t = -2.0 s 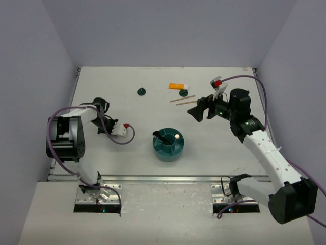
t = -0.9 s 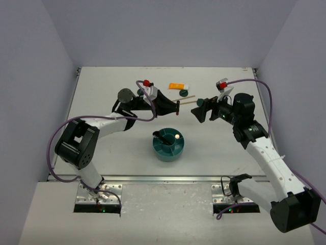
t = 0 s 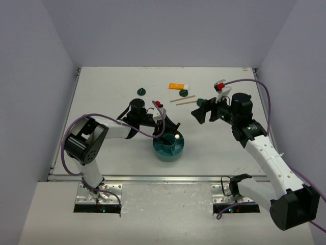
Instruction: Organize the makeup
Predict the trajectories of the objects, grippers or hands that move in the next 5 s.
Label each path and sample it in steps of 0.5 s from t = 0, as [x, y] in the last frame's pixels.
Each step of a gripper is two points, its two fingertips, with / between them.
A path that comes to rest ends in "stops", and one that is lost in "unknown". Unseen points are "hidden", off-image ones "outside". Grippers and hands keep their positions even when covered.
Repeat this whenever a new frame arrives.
thin gold makeup pencil: [188, 103] [188, 103] [188, 103] [189, 103] [189, 106] [190, 109] [192, 113] [191, 114] [183, 103] [166, 95] [154, 109]
dark green powder puff: [201, 103] [201, 103] [201, 103] [201, 103] [201, 103] [202, 105] [204, 116] [203, 120] [197, 115] [196, 113] hidden
robot's left gripper: [178, 129]/[178, 130] [179, 124]/[178, 134] [178, 77]/[181, 89] [144, 88]/[152, 95] [139, 89]/[148, 97] [137, 89]/[146, 96] [137, 88]/[146, 96] [137, 88]/[146, 95] [136, 90]/[145, 97] [135, 90]/[145, 97] [130, 92]/[140, 99]
robot's right gripper: [192, 112]/[206, 105] [192, 112]/[206, 106] [192, 92]/[205, 89] [184, 95]/[191, 86] [180, 107]/[184, 98] [184, 113]/[188, 106] [187, 114]/[188, 112] [184, 113]/[184, 113] [178, 90]/[178, 90] [169, 82]/[169, 82] [148, 102]/[148, 102]

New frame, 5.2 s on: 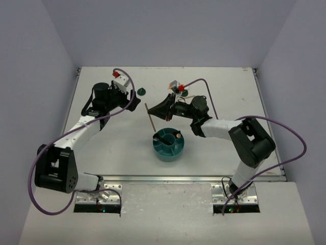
thin gold makeup pencil: [150, 117] [154, 125] [155, 128] [161, 132] stops
robot's left gripper: [129, 93]/[139, 100] [129, 95]/[139, 102] [128, 95]/[138, 102] [126, 94]/[137, 101] [126, 95]/[136, 102] [125, 94]/[135, 100] [122, 93]/[133, 99] stops
robot's right gripper: [148, 110]/[148, 110] [152, 120]/[152, 120] [152, 123]/[152, 123] [153, 122]/[154, 115] [177, 73]/[190, 74] [187, 90]/[194, 98] [190, 93]/[193, 100] [193, 94]/[196, 99] [193, 97]/[199, 101] [177, 89]/[184, 78] [180, 103]/[184, 91]

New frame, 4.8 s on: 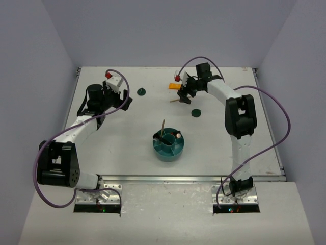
thin gold makeup pencil: [182, 99] [183, 101] [184, 105] [184, 106] [184, 109] [184, 105] [172, 86] [151, 99] [151, 117] [151, 124] [153, 127]
dark green powder puff: [196, 113] [196, 113] [196, 114] [196, 115] [196, 122] [194, 142] [193, 150] stops
robot's right gripper: [180, 100]/[184, 88] [180, 107]/[184, 96] [183, 113]/[186, 104] [185, 110]/[188, 105] [182, 110]/[184, 106] [184, 107]/[184, 107] [178, 88]/[178, 88] [148, 99]/[148, 99] [150, 115]/[150, 115] [151, 123]/[151, 123] [153, 128]/[153, 128]

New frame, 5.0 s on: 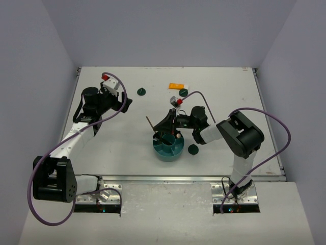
thin gold makeup pencil: [153, 128] [155, 132] [158, 133] stops
dark green powder puff: [193, 150] [193, 150] [193, 150] [193, 150] [193, 150] [193, 150] [193, 150] [193, 150] [192, 148] [192, 147] [197, 128]
robot's right gripper: [153, 128]/[153, 128] [154, 131]/[154, 131] [154, 130]/[155, 127] [162, 89]/[166, 83] [187, 81]/[201, 82] [197, 123]/[208, 123] [192, 147]/[201, 146] [192, 149]/[199, 148] [193, 150]/[198, 150] [194, 148]/[194, 148] [198, 128]/[198, 128]

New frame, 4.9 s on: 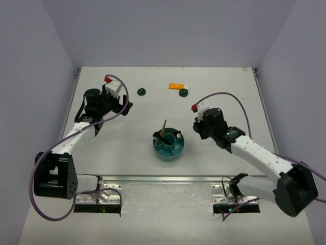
dark green powder puff: [197, 128] hidden hidden hidden [177, 150] stops
dark green powder puff: [141, 91] [141, 91] [141, 91] [141, 91] [141, 91] [141, 91] [141, 91] [140, 90] [149, 78] [157, 76] [160, 81]
robot's left gripper: [120, 96]/[131, 104] [120, 95]/[131, 103] [120, 95]/[131, 103] [119, 96]/[131, 103] [120, 94]/[131, 102] [133, 76]/[142, 81] [136, 90]/[145, 93] [140, 90]/[140, 90] [148, 81]/[148, 81] [157, 76]/[157, 76] [159, 84]/[159, 84]
robot's right gripper: [198, 130]/[198, 130] [184, 139]/[184, 139] [178, 148]/[178, 148] [179, 150]/[177, 144] [176, 143]/[174, 134] [174, 120]/[177, 108] [175, 117]/[180, 107] [176, 116]/[181, 107] [179, 95]/[188, 91] [166, 83]/[171, 84] [161, 81]/[165, 83]

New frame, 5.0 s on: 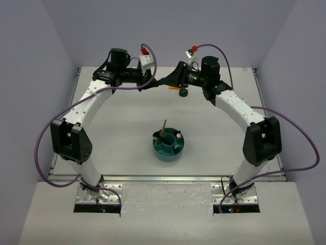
dark green powder puff: [160, 82] [160, 83] [167, 103] [175, 125] [181, 143] stops
robot's left gripper: [159, 84]/[159, 84] [160, 85]/[160, 86] [145, 73]/[155, 86] [139, 75]/[150, 87] [138, 77]/[150, 88] [138, 77]/[149, 88] [137, 77]/[149, 89] [134, 79]/[146, 90] [129, 80]/[142, 91] stops
robot's right gripper: [161, 81]/[165, 83] [161, 81]/[161, 81] [184, 99]/[184, 99] [184, 139]/[184, 139] [182, 140]/[182, 140] [181, 141]/[183, 141] [176, 131]/[181, 131] [183, 83]/[195, 84] [185, 88]/[195, 90] [182, 89]/[189, 92] [184, 92]/[184, 92]

